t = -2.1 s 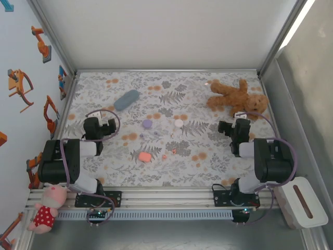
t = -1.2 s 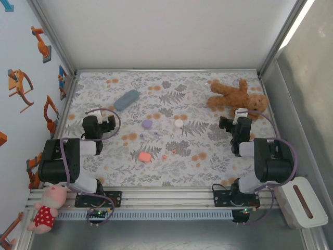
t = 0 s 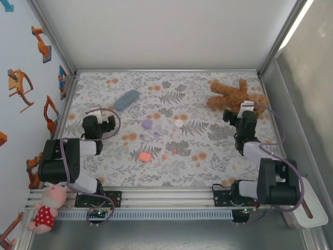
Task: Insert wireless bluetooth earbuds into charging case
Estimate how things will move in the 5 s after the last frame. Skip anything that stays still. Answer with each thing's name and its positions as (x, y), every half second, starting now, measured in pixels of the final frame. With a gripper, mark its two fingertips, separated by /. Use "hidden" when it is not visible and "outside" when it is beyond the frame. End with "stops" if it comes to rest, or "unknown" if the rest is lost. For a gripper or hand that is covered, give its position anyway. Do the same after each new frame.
white round charging case: (179, 123) (179, 123) (179, 123) (179, 123) hidden hidden hidden hidden hidden hidden (169, 107)
robot's left gripper: (94, 119)/(111, 117) (81, 102)/(100, 97) (92, 111)/(108, 105) (99, 116)/(114, 112) (98, 118)/(114, 113) (98, 118)/(113, 114) (97, 119)/(113, 114) (98, 119)/(113, 114) (103, 119)/(117, 114) (128, 113)/(138, 112) (149, 106)/(157, 106)
robot's right gripper: (229, 108)/(248, 112) (224, 102)/(243, 104) (199, 112)/(215, 108) (182, 120)/(194, 110) (176, 127)/(183, 116) (177, 128)/(182, 118) (177, 128)/(180, 121) (177, 127)/(180, 121) (177, 122)/(180, 115) (173, 110)/(176, 101) (169, 108)/(173, 99)

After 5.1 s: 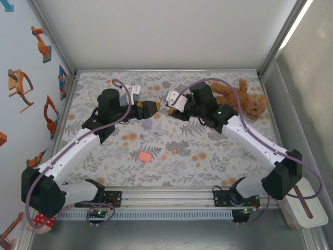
white round charging case: (169, 107) hidden hidden hidden (155, 105) (147, 99) (143, 94) (138, 90) stops
robot's left gripper: (152, 105)/(160, 106) (160, 104)/(167, 105) (166, 106)/(169, 107) (165, 105)/(167, 105) (154, 103)/(155, 104) (144, 96)/(146, 97) (135, 89)/(136, 89) (136, 89)/(137, 89) stops
robot's right gripper: (168, 109)/(172, 100) (165, 111)/(169, 102) (164, 113)/(167, 103) (163, 116)/(170, 99) (169, 118)/(181, 101) (161, 104)/(169, 96) (152, 95)/(153, 96) (147, 92)/(147, 92) (146, 91)/(145, 92) (143, 90)/(142, 91) (141, 90)/(141, 91)

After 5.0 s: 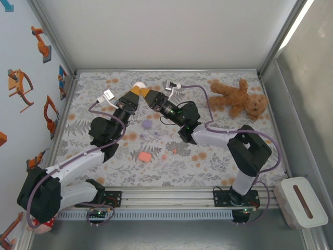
white round charging case: (139, 89) (145, 93) (151, 97) (164, 114) (171, 125) (170, 128) (168, 128) (167, 127) (167, 127) (168, 128) (163, 121)
robot's left gripper: (138, 88)/(139, 88) (137, 89)/(139, 88) (113, 95)/(125, 101) (135, 118)/(143, 134) (151, 122)/(154, 139) (161, 123)/(162, 138) (165, 127)/(165, 138) (168, 128)/(168, 136) (167, 128)/(167, 134) (167, 129)/(167, 133) (157, 122)/(158, 125)
robot's right gripper: (142, 90)/(141, 91) (143, 91)/(142, 92) (152, 99)/(154, 98) (165, 117)/(167, 113) (172, 128)/(173, 124) (170, 131)/(170, 127) (168, 130)/(169, 126) (168, 130)/(168, 126) (168, 130)/(169, 126) (170, 132)/(171, 123) (174, 131)/(180, 111)

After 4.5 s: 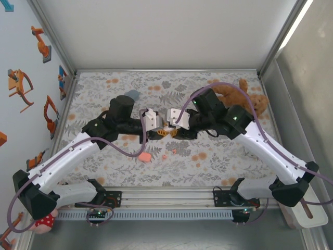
white round charging case: (168, 128) (163, 121) (158, 115) (157, 113) (157, 113) (157, 112) (150, 116) (145, 121) stops
robot's left gripper: (167, 129)/(168, 133) (157, 122)/(158, 125) (157, 115)/(158, 118) (158, 115)/(159, 118) (157, 113)/(158, 116) (158, 115)/(158, 118) (150, 120)/(151, 124) (145, 123)/(146, 127) stops
robot's right gripper: (170, 132)/(171, 123) (174, 131)/(180, 111) (163, 126)/(169, 109) (160, 115)/(166, 101) (159, 110)/(165, 98) (162, 106)/(168, 94) (172, 104)/(179, 99) (169, 121)/(177, 120) (167, 131)/(173, 130) (168, 133)/(173, 132) (168, 134)/(173, 133)

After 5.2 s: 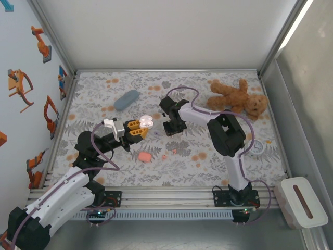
white round charging case: (146, 122) (146, 122) (145, 122) (152, 120) (158, 118) (160, 116) (160, 116) (160, 116) (160, 116) hidden (160, 116)
robot's left gripper: (146, 124)/(147, 128) (146, 125)/(147, 128) (145, 124)/(146, 128) (150, 124)/(152, 127) (159, 122)/(160, 125) (161, 119)/(162, 122) stops
robot's right gripper: (169, 134)/(173, 133) (170, 134)/(173, 133) (172, 128)/(175, 127) (174, 109)/(177, 107) (171, 105)/(174, 102) (161, 109)/(163, 106) (157, 112)/(159, 109) (156, 113)/(158, 110) (155, 115)/(157, 110) (153, 116)/(158, 106) (158, 108)/(168, 95)

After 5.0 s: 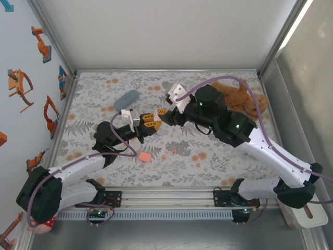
white round charging case: (160, 116) (156, 116) (152, 116) stops
white earbud: hidden (158, 118) (155, 117) stops
robot's left gripper: (160, 119)/(161, 122) (156, 119)/(157, 123) (153, 119)/(154, 122) (152, 119)/(153, 123) (152, 120)/(153, 123) (151, 120)/(152, 124) (151, 121)/(152, 124) (151, 121)/(152, 125) (150, 121)/(152, 125) (149, 122)/(150, 125) (151, 121)/(153, 124)
robot's right gripper: (157, 108)/(167, 95) (181, 94)/(193, 91) (177, 113)/(187, 112) (180, 127)/(188, 127) (180, 133)/(186, 132) (178, 135)/(183, 135) (178, 136)/(182, 136) (179, 136)/(182, 135) (179, 134)/(182, 134) (177, 125)/(180, 125) (174, 103)/(176, 103)

